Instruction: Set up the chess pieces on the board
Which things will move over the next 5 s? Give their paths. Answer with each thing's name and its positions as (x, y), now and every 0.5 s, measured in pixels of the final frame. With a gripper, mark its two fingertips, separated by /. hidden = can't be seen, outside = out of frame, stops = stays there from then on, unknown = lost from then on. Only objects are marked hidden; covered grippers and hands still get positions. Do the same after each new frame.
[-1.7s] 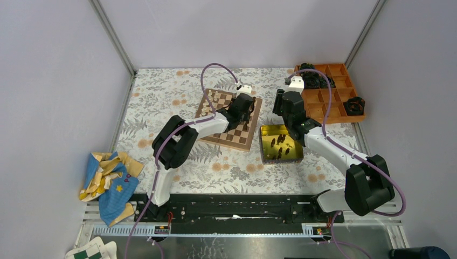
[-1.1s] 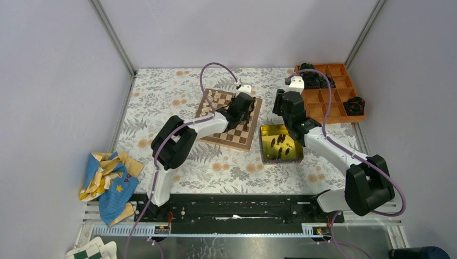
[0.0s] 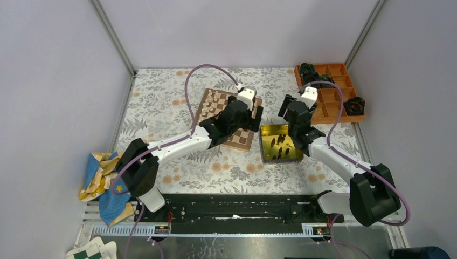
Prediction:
left gripper: (232, 97)/(261, 107) (255, 115)/(273, 123) (276, 131)/(284, 137) (277, 133)/(285, 137) (277, 133)/(285, 137) (274, 128)/(285, 133) (265, 123)/(280, 129) (237, 117)/(261, 122) (208, 112)/(241, 115) (201, 112)/(235, 115) (200, 113)/(234, 116)
right gripper: (288, 96)/(313, 107) (299, 102)/(321, 116) (308, 107)/(328, 125) (308, 107)/(328, 125) (308, 107)/(328, 124) (308, 106)/(328, 123) (304, 109)/(324, 124) (290, 123)/(307, 132) (276, 136)/(291, 140) (271, 143)/(283, 145) (272, 146)/(280, 147)

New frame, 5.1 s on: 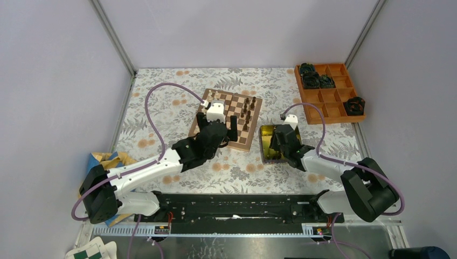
dark chess piece: hidden hidden hidden hidden hidden hidden (260, 119) (256, 114) (253, 110) stops
left gripper: (200, 114)/(233, 116) (199, 114)/(233, 117) (199, 114)/(233, 117) (195, 114)/(229, 115) (190, 113)/(224, 112) (188, 113)/(222, 111) (186, 112)/(219, 109) stops
right gripper: (272, 146)/(280, 147) (273, 146)/(279, 147) (273, 146)/(278, 146) (272, 141)/(276, 141) (269, 133)/(273, 134) (264, 126)/(268, 128) (260, 118)/(263, 122) (254, 111)/(257, 116) (252, 107)/(254, 111) stops

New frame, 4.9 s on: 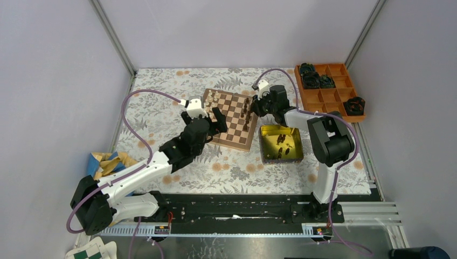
left gripper: (184, 112)/(216, 108) (184, 112)/(216, 108) (184, 113)/(216, 108) (185, 113)/(216, 108) (184, 112)/(216, 107) (197, 110)/(229, 109) (232, 111)/(262, 118) (226, 111)/(258, 117) (218, 111)/(250, 115) stops
right gripper: (251, 107)/(253, 111) (251, 107)/(253, 111) (251, 107)/(253, 112) (251, 106)/(253, 112) (255, 100)/(258, 113) (271, 106)/(283, 108) (279, 128)/(291, 128) (277, 138)/(288, 138) (277, 140)/(284, 139) stops

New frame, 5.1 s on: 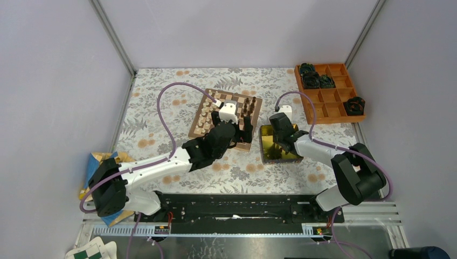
left gripper: (215, 112)/(247, 117) (214, 112)/(246, 117) (192, 114)/(225, 112) (182, 118)/(215, 113) (176, 120)/(210, 114) stops
right gripper: (276, 141)/(281, 140) (276, 141)/(281, 140) (269, 136)/(273, 135) (253, 135)/(257, 133) (243, 133)/(248, 132) stops

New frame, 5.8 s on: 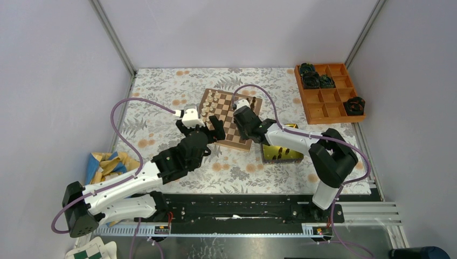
left gripper: (179, 122)/(212, 117) (186, 121)/(219, 118) (195, 120)/(227, 119) (199, 120)/(232, 118) (200, 119)/(233, 118) (199, 118)/(232, 117) (197, 118)/(230, 117) (194, 118)/(226, 116) (186, 119)/(219, 115) (178, 124)/(211, 119) (172, 127)/(205, 121)
right gripper: (241, 134)/(248, 132) (254, 133)/(265, 132) (270, 132)/(285, 132) (278, 137)/(289, 136) (280, 140)/(287, 139) (280, 141)/(286, 140) (281, 140)/(285, 139) (282, 137)/(286, 135) (275, 137)/(280, 136) (254, 140)/(258, 139) (244, 141)/(249, 140)

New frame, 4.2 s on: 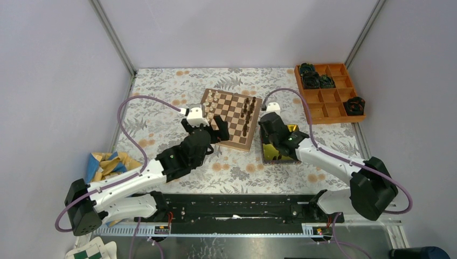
left gripper: (184, 120)/(217, 116) (174, 127)/(206, 120) (172, 128)/(204, 121) (171, 128)/(204, 122) (171, 128)/(204, 122) (171, 128)/(204, 122) (171, 128)/(204, 122) (182, 122)/(216, 119) (219, 118)/(249, 123) (258, 131)/(275, 136) (281, 138)/(291, 144)
right gripper: (265, 137)/(269, 136) (247, 142)/(251, 140) (243, 141)/(247, 139) (241, 140)/(245, 139) (241, 140)/(245, 139) (240, 140)/(245, 138) (239, 140)/(247, 138) (244, 132)/(256, 130) (264, 107)/(286, 111) (293, 95)/(316, 105) (310, 87)/(334, 101)

